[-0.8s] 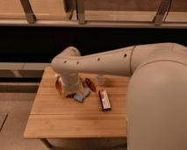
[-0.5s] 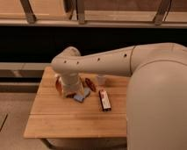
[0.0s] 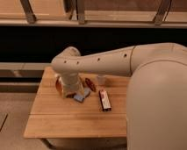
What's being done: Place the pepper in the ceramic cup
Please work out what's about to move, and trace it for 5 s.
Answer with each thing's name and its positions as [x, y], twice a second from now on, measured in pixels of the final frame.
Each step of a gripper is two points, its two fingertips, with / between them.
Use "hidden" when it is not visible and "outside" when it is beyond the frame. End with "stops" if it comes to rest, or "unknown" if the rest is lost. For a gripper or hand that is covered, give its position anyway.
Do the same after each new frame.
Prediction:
robot's right gripper: [65, 99]/[84, 97] [65, 99]/[84, 97] [65, 99]/[84, 97] [66, 97]/[84, 93] [74, 88]/[91, 79] [78, 87]/[94, 79] [91, 83]/[104, 76] [100, 83]/[111, 76] [101, 86]/[113, 79] [99, 91]/[112, 85] [92, 90]/[104, 85]

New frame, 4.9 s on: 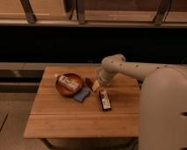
dark red pepper: [91, 85] [91, 85] [91, 85] [91, 85] [91, 85] [90, 85] [90, 85] [88, 82] [84, 74] [81, 67] [97, 61]
translucent plastic cup: [102, 76] [101, 75] [99, 74] [98, 74] [98, 73] [98, 73] [98, 73] [98, 73] [98, 75] stops
robot's right gripper: [93, 90]/[105, 85] [90, 88]/[101, 84] [88, 87]/[98, 83] [87, 89]/[96, 85] [86, 90]/[96, 86] [87, 90]/[96, 87] [90, 89]/[93, 88] [91, 87]/[92, 87] [87, 79]/[87, 78] [83, 71]/[84, 71] [101, 64]/[102, 63]

